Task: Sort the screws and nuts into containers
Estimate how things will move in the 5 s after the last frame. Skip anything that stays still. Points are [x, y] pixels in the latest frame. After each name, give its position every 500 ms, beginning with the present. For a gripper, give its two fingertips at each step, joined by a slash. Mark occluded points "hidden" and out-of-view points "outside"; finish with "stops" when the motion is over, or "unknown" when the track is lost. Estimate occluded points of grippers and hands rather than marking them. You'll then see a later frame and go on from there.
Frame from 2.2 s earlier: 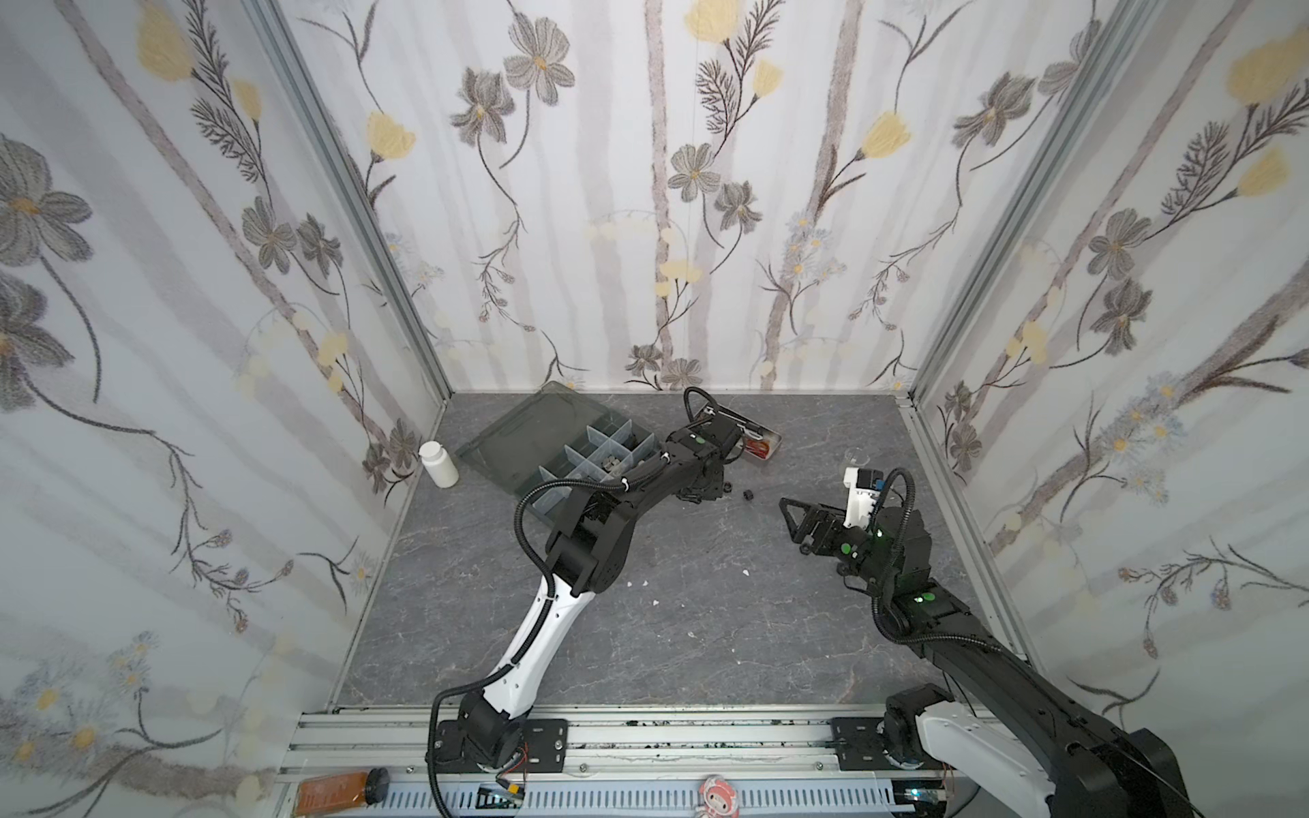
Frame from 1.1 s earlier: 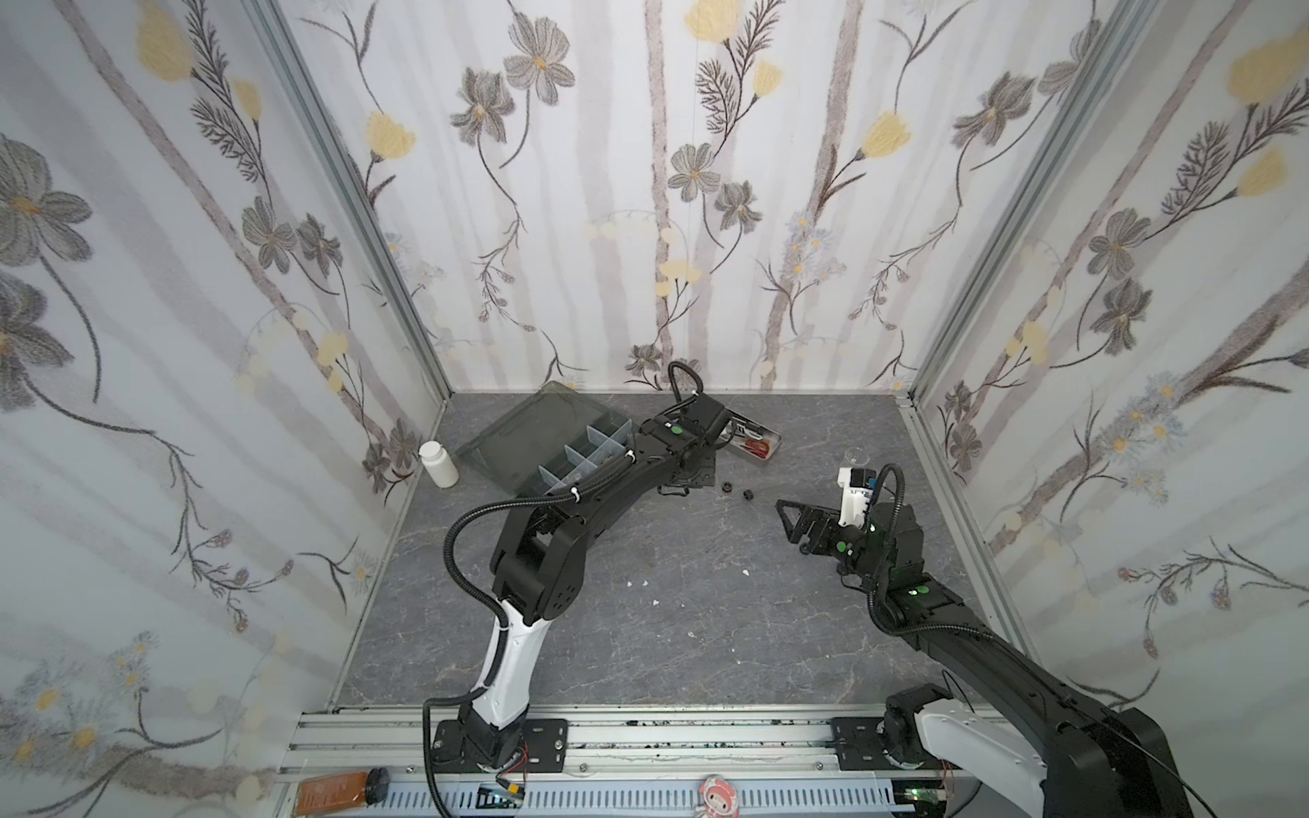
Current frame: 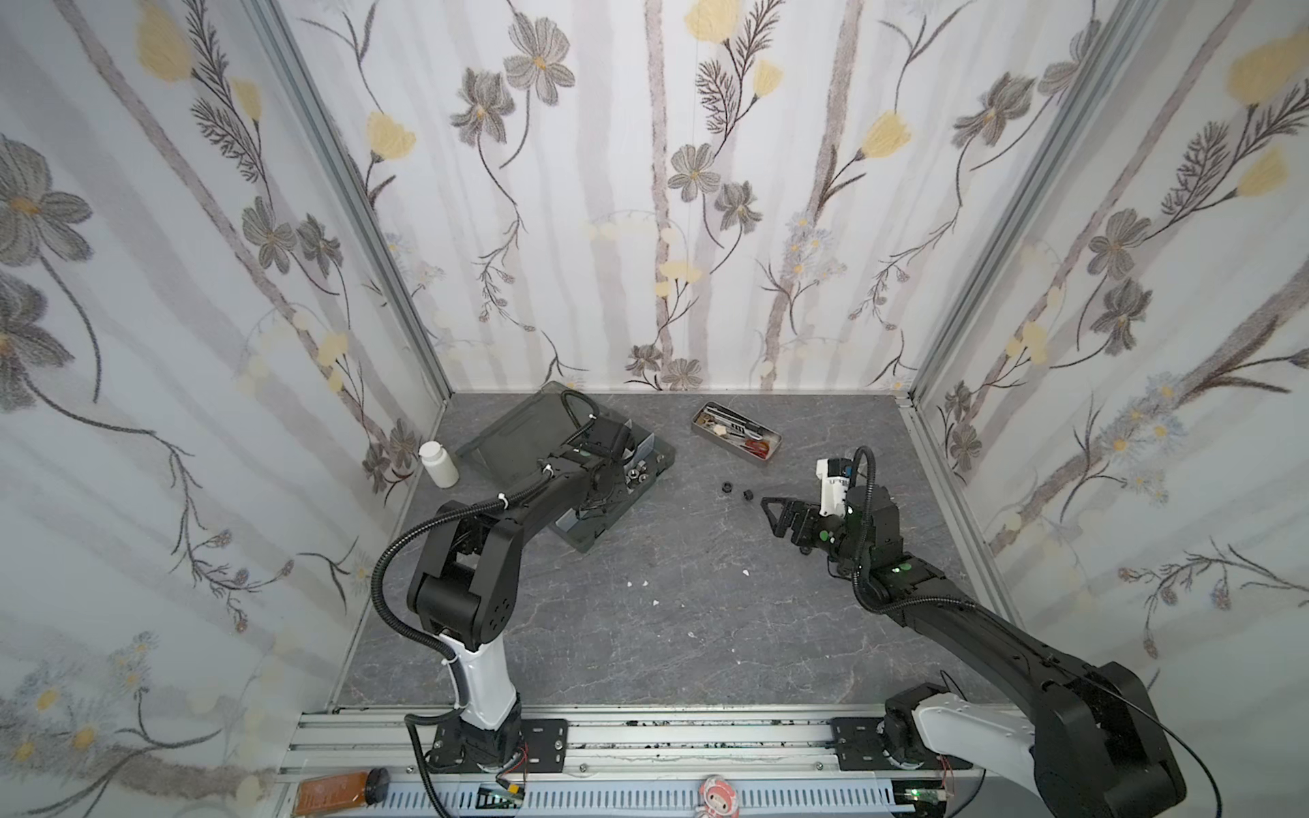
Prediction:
left gripper: [595, 503]/[605, 509] [594, 500]/[607, 509] [604, 483]/[619, 497] [622, 467]/[628, 489] [612, 479]/[616, 504] [607, 483]/[611, 507] [605, 483]/[609, 507] [601, 481]/[606, 506] [587, 475]/[594, 502] [570, 470]/[580, 497] [569, 467]/[580, 496]
right gripper: [763, 499]/[777, 534] [762, 494]/[776, 526] [758, 481]/[769, 506] [751, 473]/[758, 495] [741, 478]/[745, 497] [739, 484]/[743, 501] [740, 490]/[744, 502] [726, 489]/[730, 499] [677, 486]/[681, 496] [627, 488]/[631, 498] [604, 490]/[610, 504]

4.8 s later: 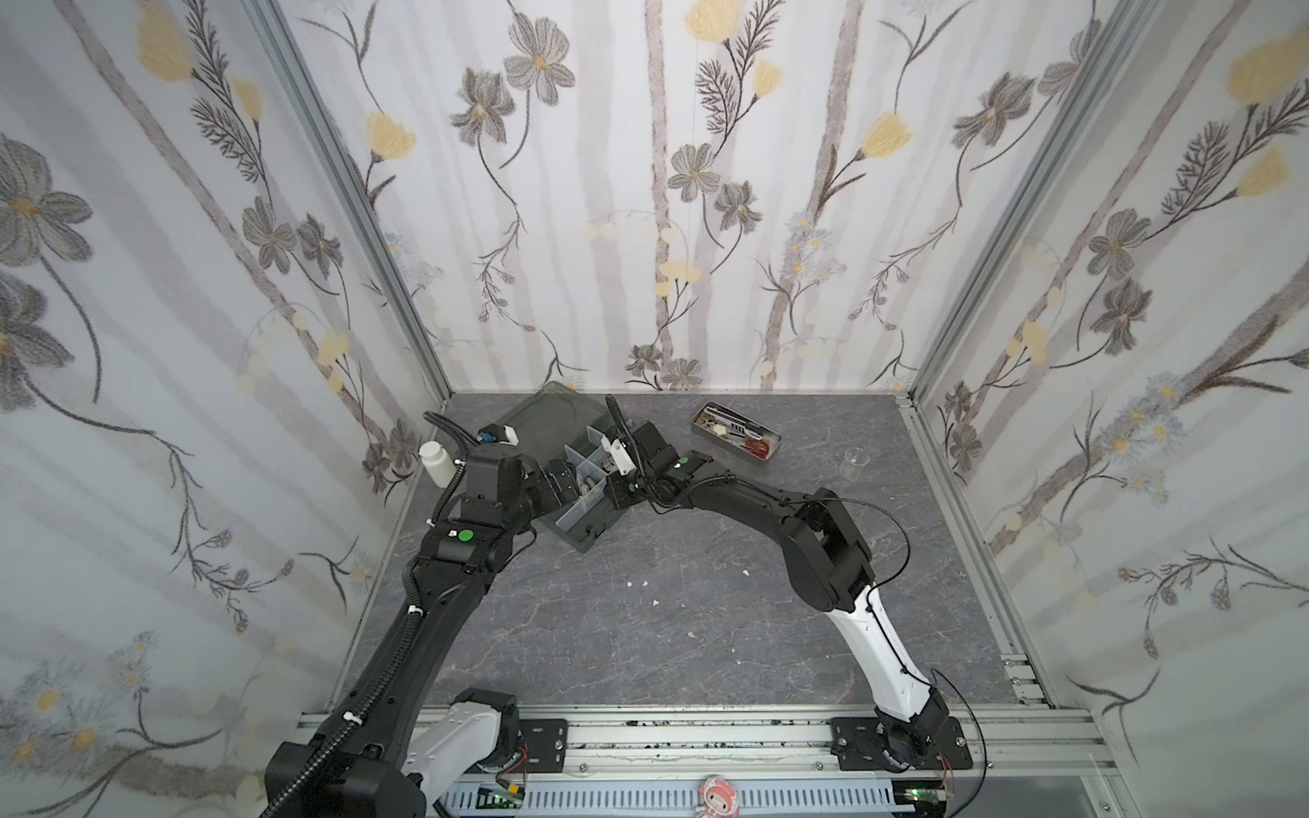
left gripper: [569, 468]/[579, 497] [569, 466]/[581, 495] [620, 461]/[631, 487] [671, 455]/[681, 479] [706, 454]/[718, 475] [718, 461]/[735, 476] [720, 470]/[738, 483] [720, 481]/[738, 491] [721, 483]/[735, 492] [724, 483]/[734, 491] [705, 490]/[716, 498]
right gripper: [609, 493]/[614, 503] [595, 485]/[605, 505] [671, 493]/[682, 520] [746, 502]/[758, 535] [793, 507]/[806, 544] stops

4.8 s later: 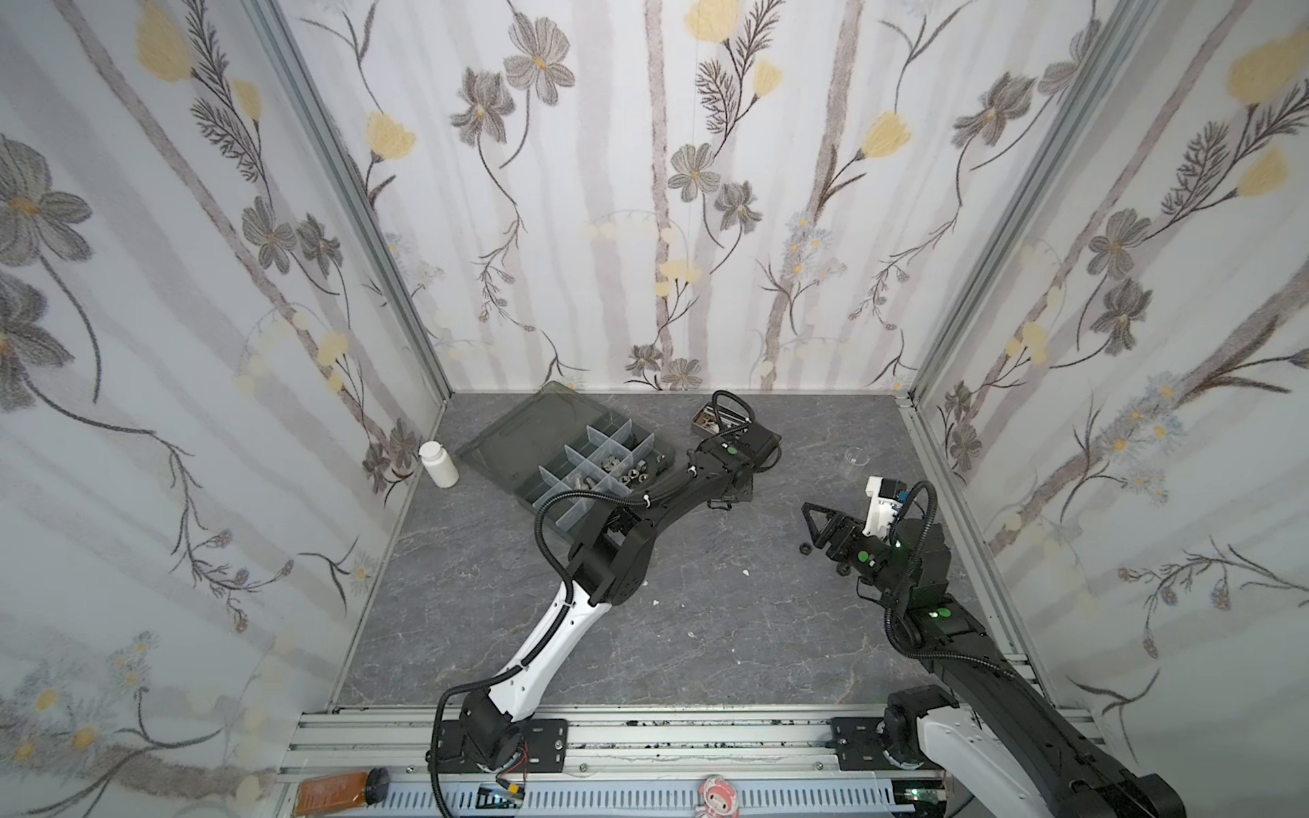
left gripper: [728, 485]/[738, 493] [671, 497]/[682, 506] [614, 509]/[625, 519] [586, 509]/[598, 520] [594, 491]/[604, 507] [603, 474]/[610, 494] [608, 464]/[615, 487] [609, 462]/[615, 485] [603, 462]/[610, 485] [593, 467]/[600, 492] [586, 474]/[595, 500]
right gripper: [804, 505]/[816, 544] [800, 506]/[810, 539] [796, 507]/[803, 534] [794, 511]/[799, 535] [794, 521]/[799, 542] [795, 530]/[798, 550] [797, 539]/[799, 553] [795, 540]/[797, 550] [769, 526]/[771, 537] [703, 501]/[706, 511] [641, 488]/[645, 500]

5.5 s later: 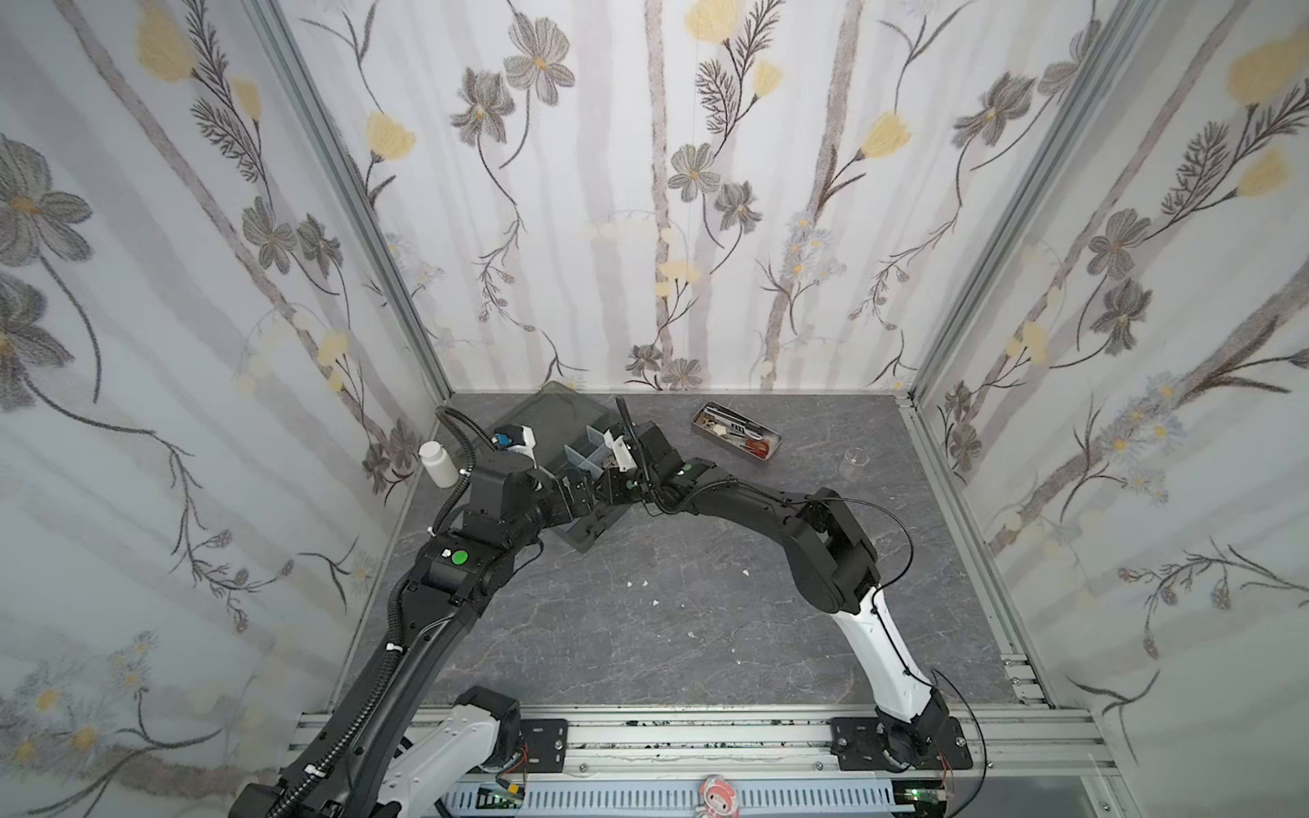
left gripper: [585, 483]/[593, 509] [599, 478]/[605, 505] [635, 475]/[638, 503] [691, 476]/[691, 504] [715, 477]/[715, 506] [721, 481]/[719, 509] [717, 487]/[715, 516] [713, 489]/[711, 519] [704, 488]/[703, 519] [671, 484]/[673, 514] [609, 478]/[617, 507]
right gripper: [601, 487]/[608, 503] [615, 478]/[624, 495] [662, 479]/[672, 499] [750, 497]/[758, 521] [809, 523]/[813, 548] [836, 551]/[835, 572] [840, 559]/[836, 576] [835, 560]/[833, 574] [832, 560]/[830, 572] [798, 544]/[798, 556] [718, 508]/[721, 519]

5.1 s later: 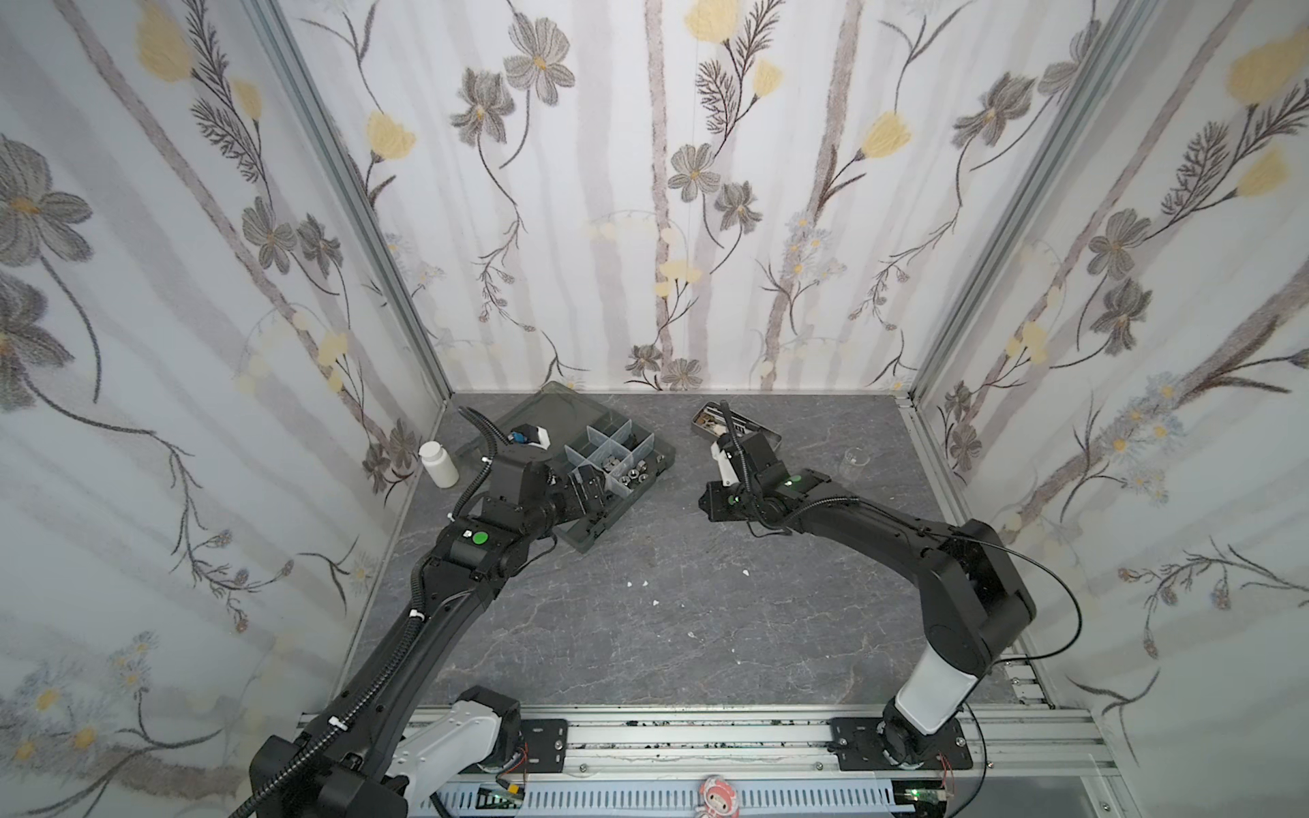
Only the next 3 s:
left gripper: [597, 476]/[605, 505] [587, 488]/[595, 517] [581, 495]/[589, 524] [581, 495]/[589, 524] [558, 474]/[572, 505] [539, 467]/[557, 501] [532, 511]/[548, 543]
right gripper: [701, 501]/[706, 511] [644, 498]/[648, 509] [605, 495]/[611, 508] [593, 491]/[603, 509] [643, 473]/[659, 499] [707, 466]/[723, 500] [826, 503]/[819, 539]

